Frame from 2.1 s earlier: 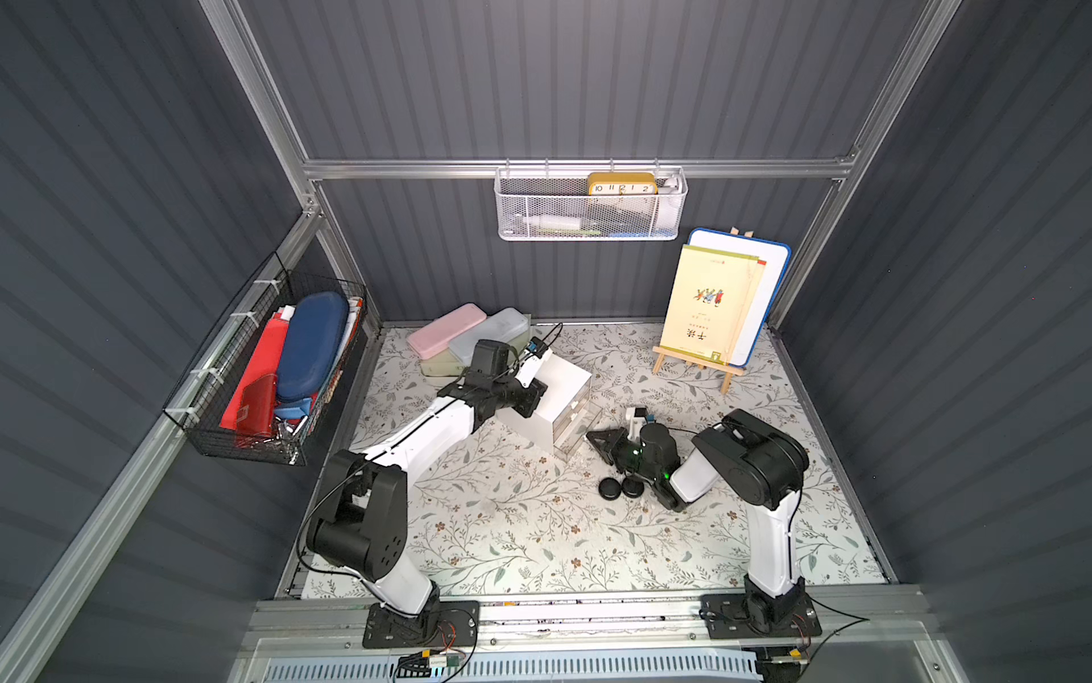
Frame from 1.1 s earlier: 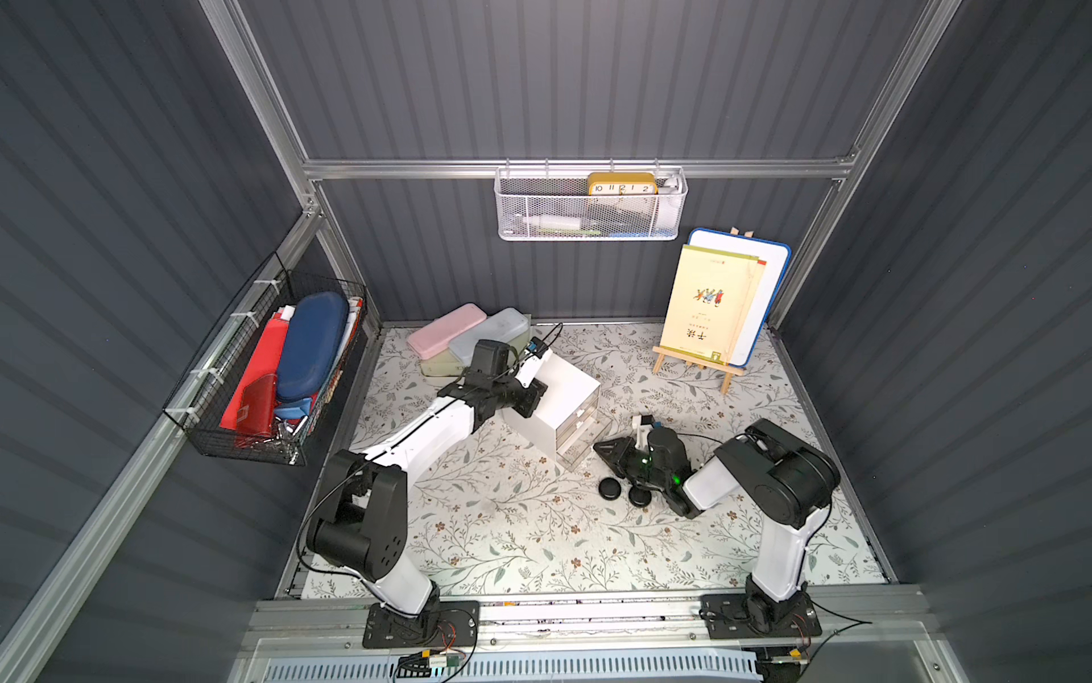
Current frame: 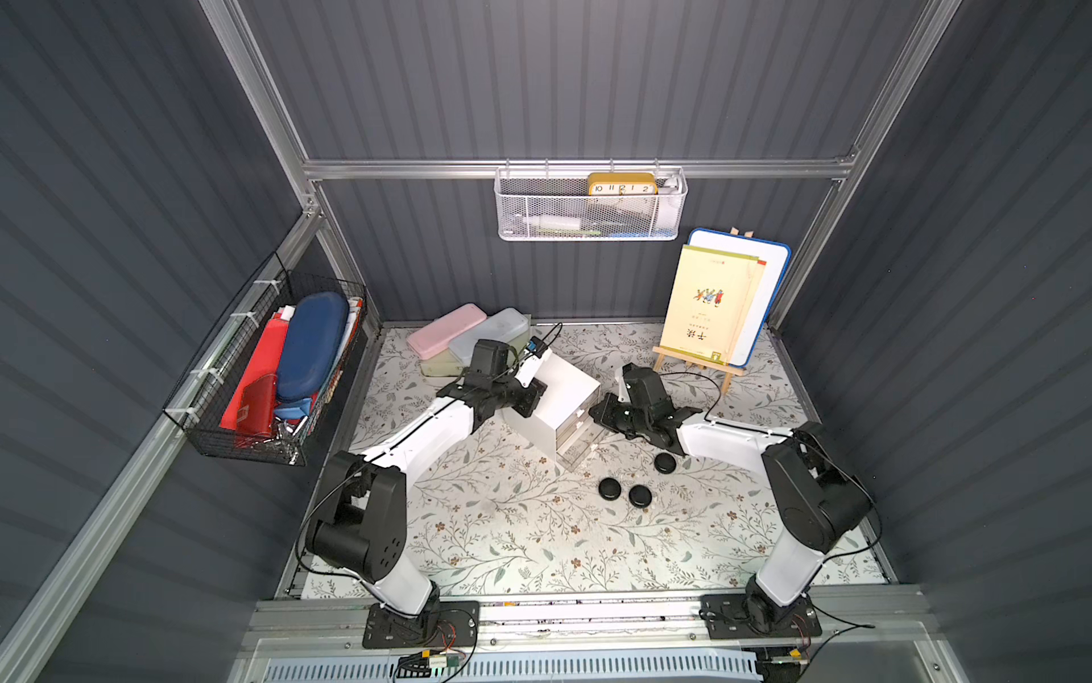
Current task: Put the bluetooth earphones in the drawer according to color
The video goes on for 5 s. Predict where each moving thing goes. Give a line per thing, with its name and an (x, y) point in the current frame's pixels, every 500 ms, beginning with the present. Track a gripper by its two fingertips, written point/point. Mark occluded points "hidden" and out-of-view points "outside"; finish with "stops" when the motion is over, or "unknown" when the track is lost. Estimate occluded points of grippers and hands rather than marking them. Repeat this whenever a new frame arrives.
robot's right gripper: (591, 408)/(591, 408) (584, 407)/(584, 407) (592, 423)/(592, 423) (589, 422)/(589, 422) (598, 424)/(598, 424) (595, 425)/(609, 428) (587, 421)/(601, 424) (591, 428)/(606, 431) (597, 432)/(612, 434) (599, 435)/(618, 438) (608, 418)/(632, 421)

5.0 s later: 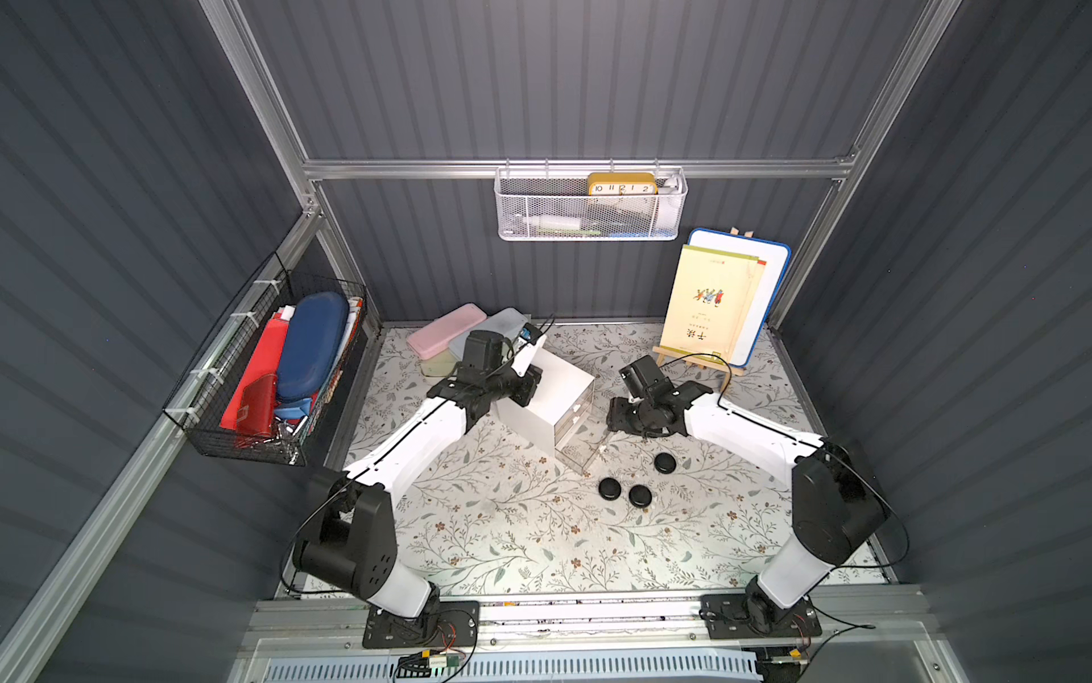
round black earphone case: (664, 463) (664, 463) (664, 463) (664, 463) (664, 463) (664, 463) (662, 454) (632, 433) (605, 426) (594, 427) (590, 428)
robot's left gripper: (540, 371)/(541, 372) (540, 327)/(573, 354) (565, 351)/(595, 386) (577, 370)/(601, 408) (577, 374)/(601, 412) (575, 373)/(600, 411) (570, 367)/(597, 404) (551, 355)/(581, 390) (529, 350)/(563, 379) (522, 375)/(557, 401) (520, 377)/(554, 402)
robot's right gripper: (608, 418)/(632, 421) (658, 444)/(690, 450) (658, 453)/(689, 459) (653, 460)/(680, 465) (651, 460)/(675, 464) (653, 460)/(674, 464) (652, 451)/(674, 455) (625, 429)/(646, 430) (593, 422)/(614, 421) (584, 422)/(604, 420) (582, 423)/(601, 422)

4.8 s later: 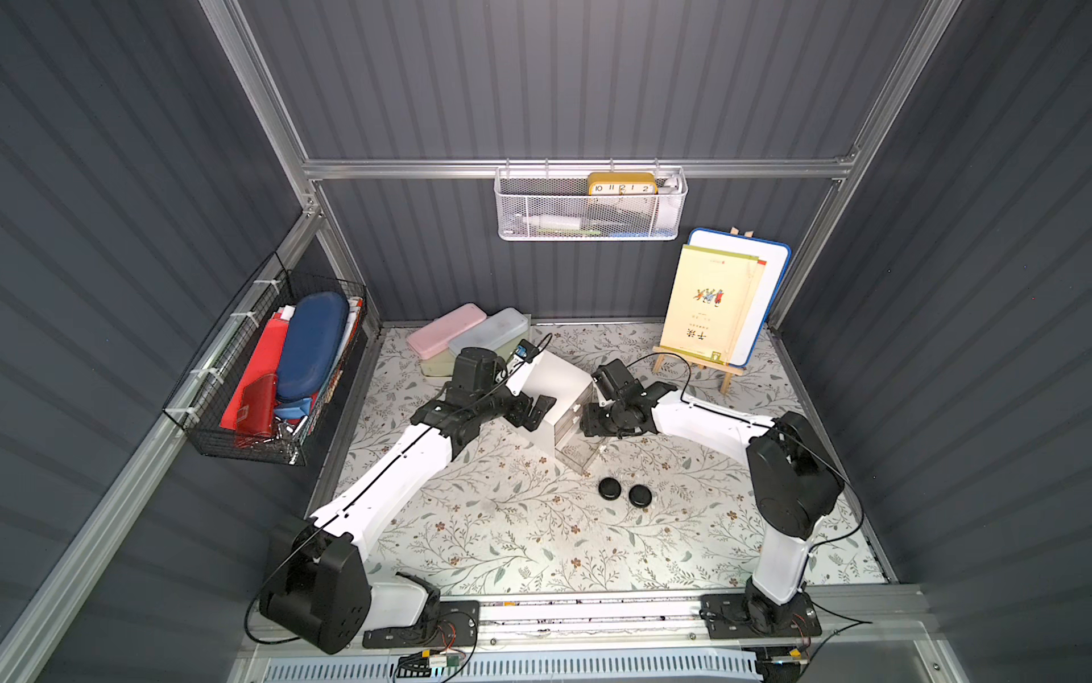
round black earphone case: (640, 495) (640, 495) (640, 495) (640, 495) (640, 495) (640, 495) (640, 495) (640, 495) (640, 495) (641, 492) (633, 469)
robot's left gripper: (520, 376)/(554, 401) (520, 378)/(554, 403) (520, 378)/(554, 403) (515, 361)/(551, 388) (540, 360)/(574, 392) (555, 392)/(586, 425) (555, 406)/(586, 436) (555, 409)/(586, 438) (554, 406)/(586, 436) (551, 402)/(584, 432) (541, 393)/(576, 421)
robot's right gripper: (582, 423)/(601, 422) (580, 421)/(600, 420) (581, 422)/(605, 420) (594, 413)/(620, 412) (621, 441)/(651, 437) (630, 493)/(660, 486) (628, 495)/(657, 490) (627, 494)/(655, 489) (629, 495)/(652, 491) (631, 490)/(652, 486) (619, 458)/(640, 452)

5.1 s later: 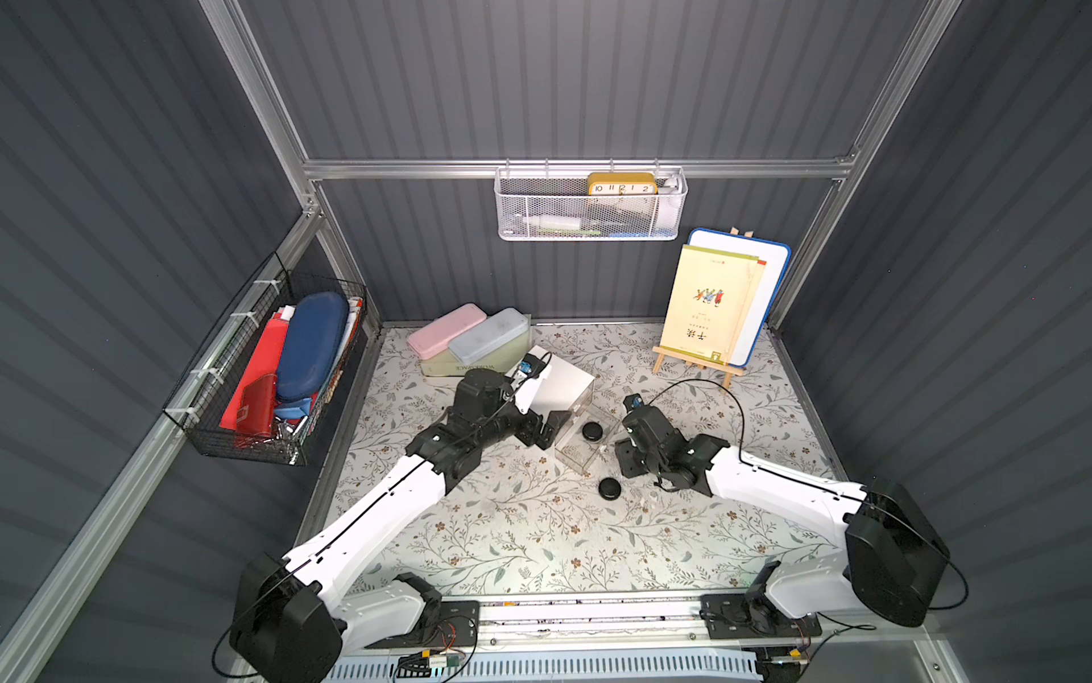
round black earphone case: (630, 463) (615, 446) (605, 438) (599, 437) (596, 440) (593, 441) (581, 446) stops
robot's right gripper: (617, 450)/(637, 443) (602, 425)/(622, 419) (592, 424)/(611, 419) (587, 423)/(606, 420) (586, 428)/(604, 425) (582, 428)/(603, 426) (584, 431)/(606, 429) (593, 440)/(619, 436) (599, 466)/(625, 458) (605, 484)/(632, 475) (598, 488)/(626, 479)

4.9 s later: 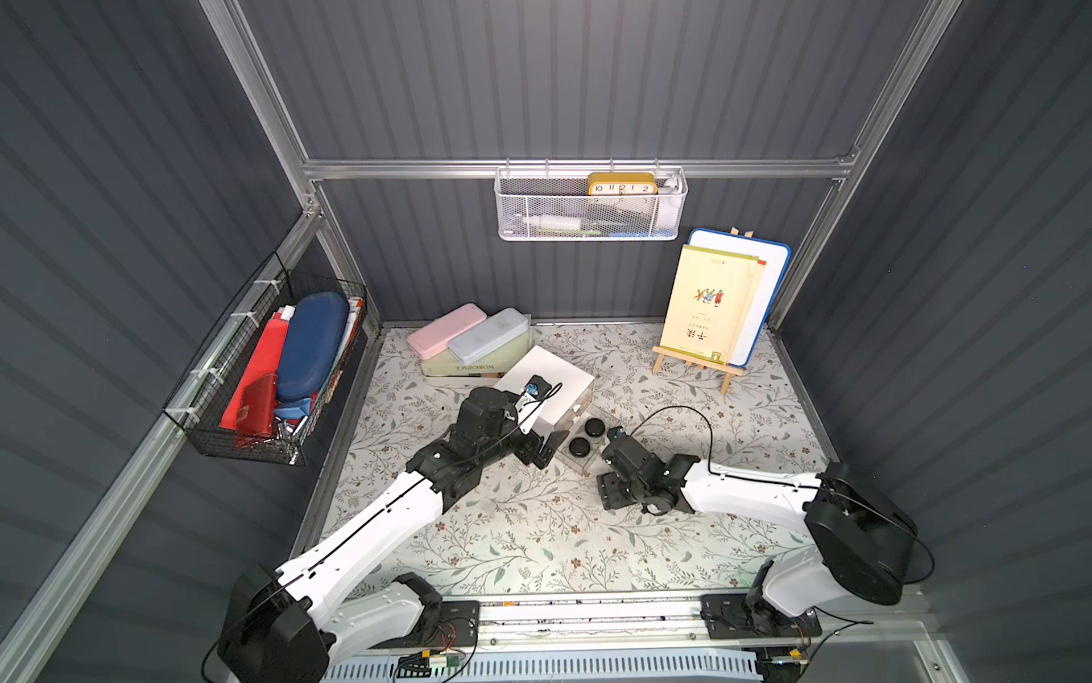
round black earphone case: (609, 488) (609, 488) (609, 488) (609, 488) (612, 484) (609, 460) (605, 443) (600, 440) stops
robot's left gripper: (531, 402)/(566, 433) (528, 410)/(561, 444) (526, 420)/(557, 455) (526, 421)/(557, 456) (527, 409)/(560, 444) (523, 394)/(559, 428) (520, 374)/(555, 404) stops
robot's right gripper: (598, 487)/(626, 478) (596, 488)/(623, 480) (597, 487)/(621, 480) (598, 485)/(618, 479) (601, 479)/(621, 474) (602, 451)/(623, 447) (593, 430)/(613, 426) (587, 428)/(607, 425) (583, 431)/(602, 428) (579, 431)/(602, 427) (592, 425)/(593, 425)

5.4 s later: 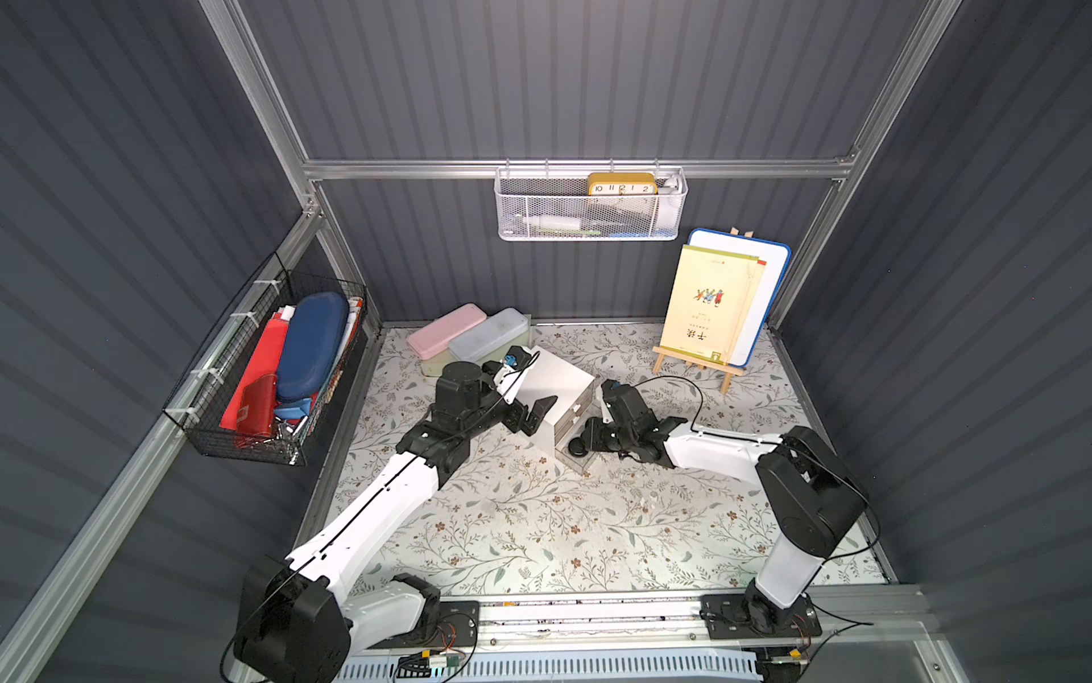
clear plastic drawer: (587, 441) (587, 441) (587, 441) (587, 441) (587, 441) (586, 439) (580, 435) (572, 431) (565, 427) stops
round black earphone case: (594, 439) (590, 437) (589, 439) (589, 439) (589, 439) (589, 439) (584, 435) (579, 433) (574, 430) hidden hidden
robot's left gripper: (520, 369)/(554, 398) (518, 370)/(553, 399) (518, 371)/(553, 399) (529, 374)/(548, 389) (540, 383)/(541, 384) (541, 388)/(542, 389) (544, 400)/(545, 401) stops
robot's right gripper: (584, 431)/(585, 431) (583, 429)/(583, 429) (594, 435)/(594, 435) (603, 435)/(603, 435) (610, 447)/(610, 447) (608, 446)/(608, 446) (600, 438)/(600, 438) (592, 431)/(592, 431) (586, 426)/(586, 426) stops

